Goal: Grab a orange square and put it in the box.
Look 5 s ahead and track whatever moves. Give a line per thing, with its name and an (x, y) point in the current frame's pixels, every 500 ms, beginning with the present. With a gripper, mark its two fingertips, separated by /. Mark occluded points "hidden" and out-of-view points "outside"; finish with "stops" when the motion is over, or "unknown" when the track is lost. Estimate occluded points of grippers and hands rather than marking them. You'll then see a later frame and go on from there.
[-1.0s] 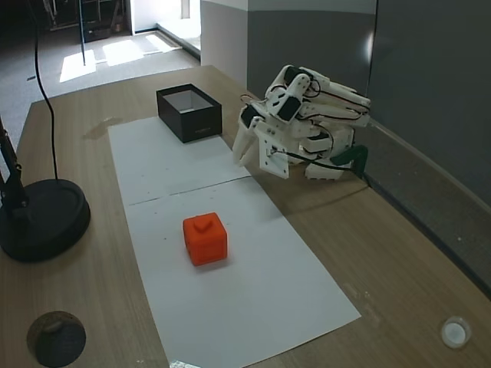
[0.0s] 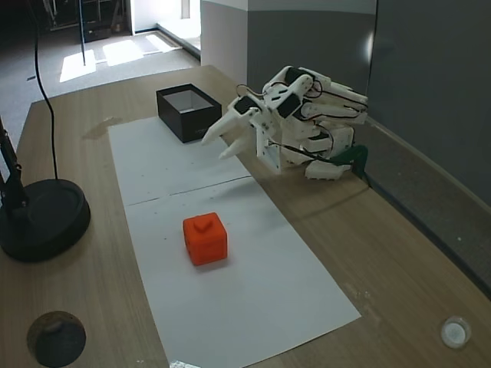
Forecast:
orange cube: (205, 239) (205, 239) (205, 239) (205, 239) (205, 239) (205, 239) (205, 239) (203, 240) (197, 240) (195, 235) (182, 225)
white robot gripper: (203, 143)/(220, 158) (206, 130)/(230, 152) (211, 202)/(234, 193) (191, 228)/(218, 209) (185, 231)/(213, 211) (190, 220)/(219, 200) (208, 236)/(231, 212) (201, 249)/(224, 223) (186, 246)/(210, 223) (171, 237)/(196, 216) (162, 225)/(185, 208)

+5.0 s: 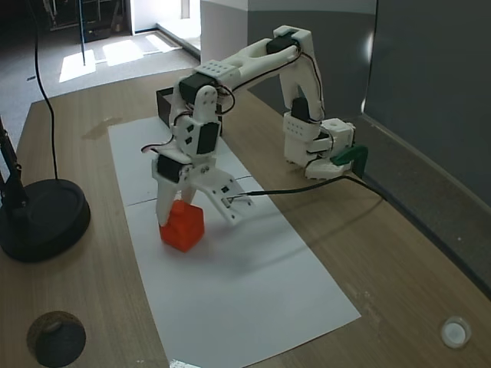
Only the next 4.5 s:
orange cube: (182, 225) (162, 84) (182, 65) (189, 85) (191, 98) (190, 111) stops
white robot gripper: (162, 225)/(185, 208) (150, 81)/(170, 81) (170, 61)/(189, 63) (177, 81)/(197, 83) (177, 87)/(199, 92) (173, 79)/(197, 87) (175, 64)/(191, 76) (198, 89)/(209, 98) (221, 113)/(228, 119) (235, 128)/(239, 132)

